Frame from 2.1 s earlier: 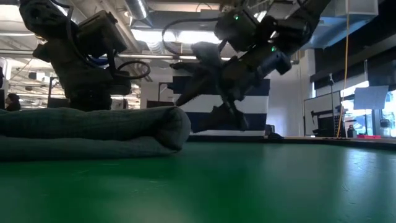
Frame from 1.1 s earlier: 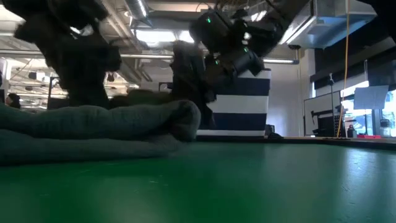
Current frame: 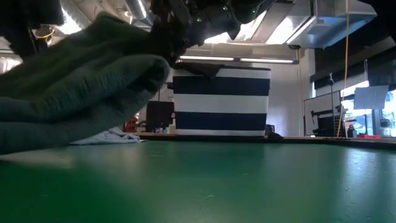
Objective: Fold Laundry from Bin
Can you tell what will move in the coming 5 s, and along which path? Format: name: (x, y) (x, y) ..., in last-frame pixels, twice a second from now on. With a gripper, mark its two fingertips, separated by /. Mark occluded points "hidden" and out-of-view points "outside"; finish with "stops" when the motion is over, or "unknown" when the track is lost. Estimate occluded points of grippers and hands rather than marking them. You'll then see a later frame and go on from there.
folded green garment: (77, 90) (70, 93) (68, 103) (72, 113) (73, 118) (74, 121) stops
black garment: (202, 70) (202, 70) (202, 70) (202, 70) (202, 70) (202, 70) (202, 70) (202, 70) (202, 70) (202, 70) (220, 51)
robot's left gripper: (40, 67)/(33, 59) (28, 40)/(24, 31) (33, 27)/(28, 17) (33, 27)/(27, 17) (33, 27)/(27, 17) (59, 33)/(56, 24) (126, 47)/(129, 41) (141, 48)/(146, 42) (134, 58)/(138, 55) stops
robot's right gripper: (127, 56)/(127, 57) (110, 54)/(111, 55) (107, 58)/(108, 59) (118, 98)/(119, 99) (124, 105)/(133, 109) (156, 70)/(165, 77) (207, 15)/(208, 25) (223, 30)/(229, 34) (217, 60)/(226, 63) (222, 72)/(223, 72) (229, 8)/(229, 8)

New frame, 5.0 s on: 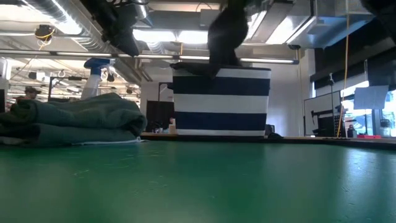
black garment: (220, 51) (223, 44) (251, 53) (286, 66) (295, 76) (268, 81) (249, 84) (246, 85) (239, 82) (216, 81) (190, 82)
robot's left gripper: (135, 55)/(139, 54) (135, 55)/(138, 54) (135, 55)/(138, 55) (135, 55)/(138, 55) (143, 50)/(146, 46) (175, 13)/(177, 3) outside (229, 5)/outside outside outside outside
robot's right gripper: (229, 8)/(229, 8) outside outside outside outside outside outside outside outside outside (240, 12)/(239, 21)

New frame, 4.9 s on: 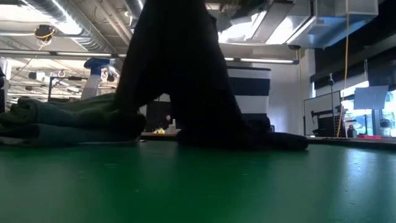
black garment: (189, 84) (195, 76) (183, 73) (174, 74) (172, 75) (170, 75) (168, 74) (169, 73) (180, 74) (195, 75) (195, 71)
robot's right gripper: (241, 6)/(241, 17) (250, 50)/(247, 57) outside outside (190, 19)/(193, 32) outside outside outside outside outside outside

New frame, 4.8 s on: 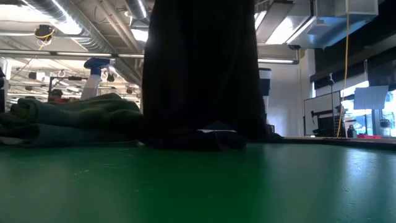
black garment: (200, 76) (189, 65) (203, 62) (201, 77) (235, 92) (269, 106) (303, 121) (300, 130) (297, 138) (297, 138) (295, 123)
robot's left gripper: outside outside outside outside outside (214, 34)/(216, 24) (221, 64)/(223, 56) (224, 62)/(225, 54) (268, 82)/(272, 72) (308, 114)/(319, 102) (309, 86)/(309, 85)
robot's right gripper: outside outside outside outside outside outside (395, 40)/(393, 55) (394, 89)/outside (377, 59)/(381, 74) (367, 54)/(366, 68) (368, 49)/(362, 64)

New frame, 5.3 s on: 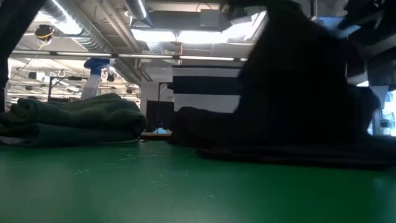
black garment: (291, 102) (249, 100) (233, 99) (236, 96) (253, 80) (255, 74) (254, 85) (268, 95) (277, 98) stops
robot's left gripper: outside outside outside outside outside outside (174, 14)/(176, 13) (169, 11)/outside outside outside (177, 27)/(182, 17)
robot's right gripper: (346, 10)/(342, 28) (321, 13)/(319, 31) (283, 74)/(286, 76) (272, 89)/(272, 90) outside outside outside stops

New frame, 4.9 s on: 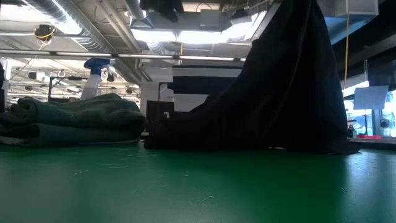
black garment: (277, 98) (277, 98) (277, 98) (277, 98) (277, 98) (268, 92) (257, 85) (247, 78) (240, 74) (232, 69) (226, 65)
robot's left gripper: (176, 21)/(181, 12) (166, 29)/(170, 20) (154, 41)/(160, 33) (188, 51)/(194, 40) (213, 87)/(220, 77) (224, 104)/(228, 95) (228, 60)/(228, 60) outside outside outside outside

